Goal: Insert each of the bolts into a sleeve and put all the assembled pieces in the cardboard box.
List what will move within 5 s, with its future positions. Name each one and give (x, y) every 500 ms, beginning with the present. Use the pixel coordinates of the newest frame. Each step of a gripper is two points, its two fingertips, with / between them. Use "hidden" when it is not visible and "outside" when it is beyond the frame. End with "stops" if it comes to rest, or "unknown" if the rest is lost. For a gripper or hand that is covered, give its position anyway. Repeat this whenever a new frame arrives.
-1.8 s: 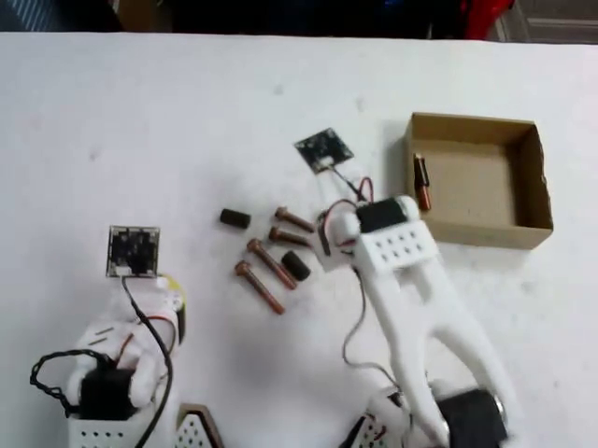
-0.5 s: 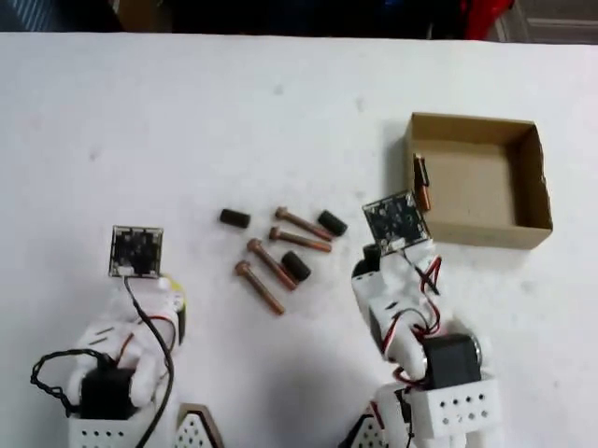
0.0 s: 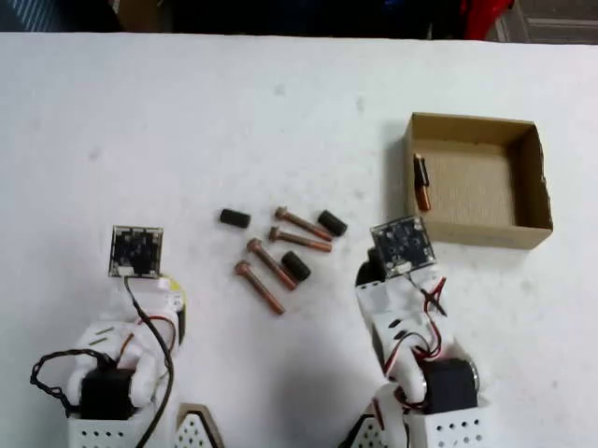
black sleeve: (377, 257) (376, 254) (377, 251) (379, 254) (383, 251) stops
left gripper: (153, 272)/(162, 273) (153, 272)/(162, 273) (149, 267)/(157, 268) (148, 253)/(157, 253) (169, 247)/(178, 248) (201, 251)/(211, 253) (219, 255)/(229, 256) (225, 264)/(244, 262) (223, 274)/(251, 269) (221, 278)/(252, 273) (224, 281)/(254, 274)
right gripper: (368, 259)/(385, 253) (367, 255)/(384, 250) (367, 253)/(385, 249) (369, 255)/(386, 251) (373, 251)/(392, 249) stops

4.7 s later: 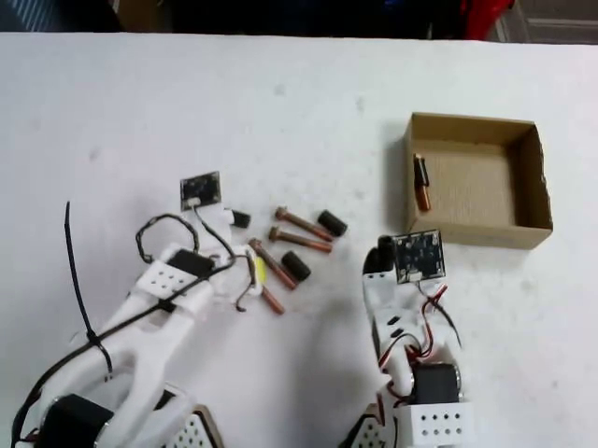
copper bolt: (259, 287) (258, 289) (256, 292) (243, 294) (230, 294) (231, 294) (228, 295) (223, 295) (212, 272) (232, 218) (254, 174)
black sleeve: (386, 248) (386, 248) (386, 248) (386, 248) (386, 248) (386, 248) (386, 248) (363, 241) (331, 232) (329, 230) (322, 235)
left gripper: (221, 279)/(253, 273) (226, 282)/(254, 275) (232, 285)/(256, 277) (228, 283)/(245, 278) (221, 281)/(235, 278) (221, 281)/(236, 278) (220, 281)/(233, 279) (218, 279)/(231, 279) (207, 256)/(221, 258) (225, 204)/(239, 206) (245, 164)/(262, 167)
right gripper: (376, 248)/(395, 246) (376, 248)/(395, 246) (376, 248)/(395, 246) (376, 248)/(395, 246) (376, 248)/(395, 246) (376, 248)/(395, 246) (376, 248)/(395, 246) (352, 240)/(372, 235) (320, 231)/(340, 223) (318, 228)/(340, 222) (311, 234)/(332, 228)

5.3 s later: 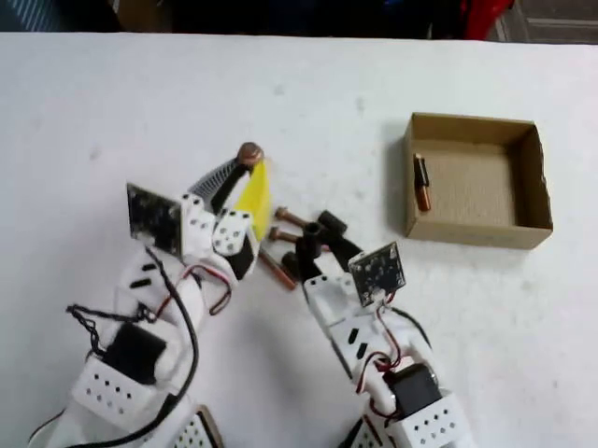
copper bolt: (252, 170) (285, 187) (287, 188) (290, 198) (291, 200) (290, 199) (290, 199) (292, 203) (302, 224) (303, 230) (306, 236)
left gripper: (243, 157)/(262, 161) (276, 177)/(294, 181) (275, 176)/(294, 180) (275, 183)/(294, 185) (275, 184)/(295, 183) (274, 183)/(295, 183) (274, 183)/(295, 182) (275, 187)/(296, 187) (284, 210)/(304, 211) (284, 214)/(323, 221) (276, 203)/(316, 212)

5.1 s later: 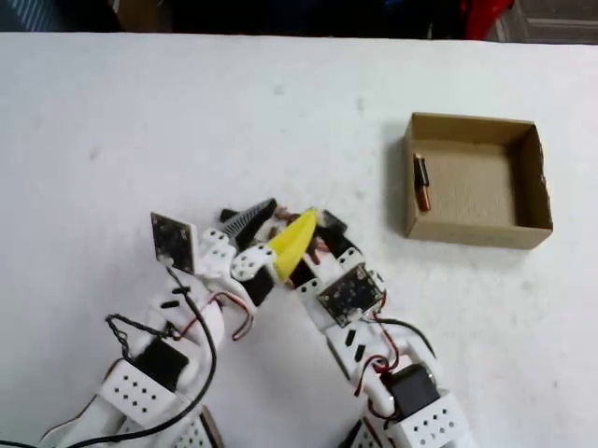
copper bolt: (306, 238) (329, 229) (357, 220) (388, 211) (419, 202) (449, 195) (451, 178) (434, 179) (430, 176) stops
black sleeve: (306, 235) (329, 227) hidden hidden hidden hidden hidden (430, 172) (429, 166) stops
left gripper: (274, 201)/(313, 209) (254, 192)/(294, 197) (229, 204)/(261, 207) (200, 230)/(219, 232) (178, 253)/(186, 254) (181, 261)/(189, 262) (184, 261)/(192, 262) (184, 260)/(192, 261) (183, 260)/(191, 261) (178, 259)/(186, 260) (174, 258)/(182, 259)
right gripper: (294, 241)/(317, 229) (316, 228)/(339, 218) (345, 221)/(367, 213) (378, 217)/(399, 211) (412, 210)/(431, 206) (442, 187)/(460, 187) (444, 167)/(461, 168) (426, 170)/(447, 171) (430, 152)/(455, 153) (434, 128)/(460, 127) (427, 113)/(453, 110)

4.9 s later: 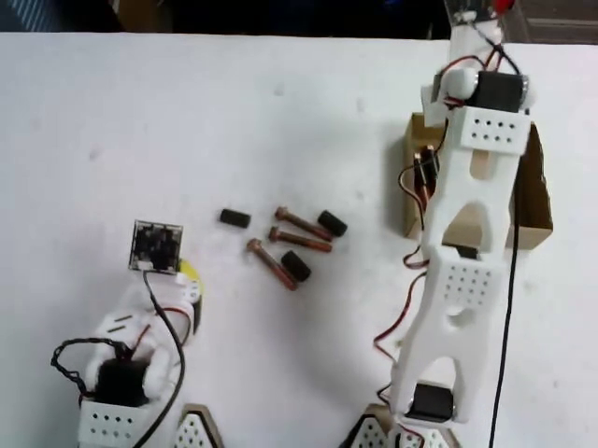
right gripper: (436, 109)/(462, 107) (390, 127)/(417, 118) (342, 188)/(368, 175) (331, 208)/(355, 192) (322, 221)/(345, 204) (321, 229)/(342, 211) (325, 229)/(343, 214) (331, 225)/(345, 214) (330, 224)/(343, 213) stops

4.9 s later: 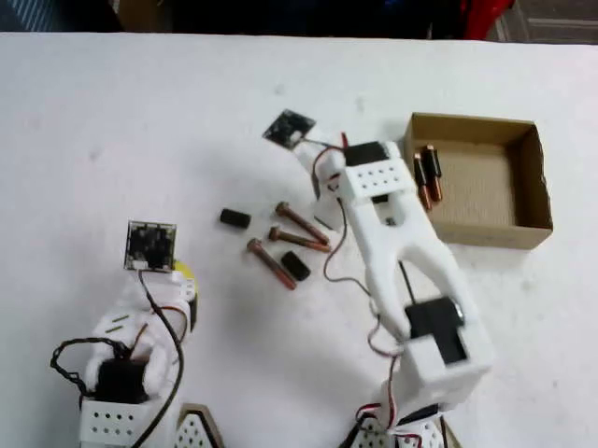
black sleeve: (329, 218) hidden hidden hidden (381, 247) hidden hidden hidden hidden hidden hidden
left gripper: (168, 259)/(177, 259) (168, 259)/(177, 259) (168, 259)/(177, 259) (168, 259)/(177, 259) (168, 259)/(177, 259) (163, 251)/(171, 252) (169, 239)/(178, 241) (194, 237)/(204, 238) (233, 247)/(245, 247) (243, 252)/(261, 246) (246, 254)/(270, 244)
right gripper: (325, 223)/(338, 212) (333, 234)/(347, 223) (341, 246)/(356, 235) (352, 253)/(368, 243) (370, 249)/(389, 242) (373, 256)/(391, 250) (369, 260)/(387, 254) stops

